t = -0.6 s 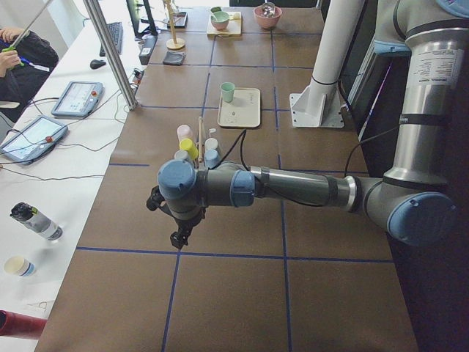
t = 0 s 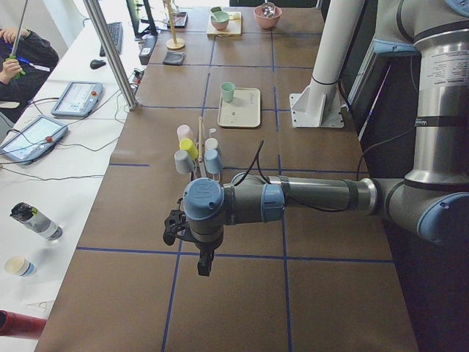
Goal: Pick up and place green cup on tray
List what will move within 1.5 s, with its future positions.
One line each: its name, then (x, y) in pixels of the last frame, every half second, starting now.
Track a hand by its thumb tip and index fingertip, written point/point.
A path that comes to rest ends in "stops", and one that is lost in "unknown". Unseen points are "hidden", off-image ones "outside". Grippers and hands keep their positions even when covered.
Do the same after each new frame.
person's left hand in image: (17, 61)/(21, 69) (19, 62)/(23, 69) (24, 72)/(28, 79) (28, 83)/(33, 89)
person's right hand in image: (13, 40)/(5, 41) (23, 38)/(17, 36) (21, 43)/(15, 41) (19, 48)/(13, 46)

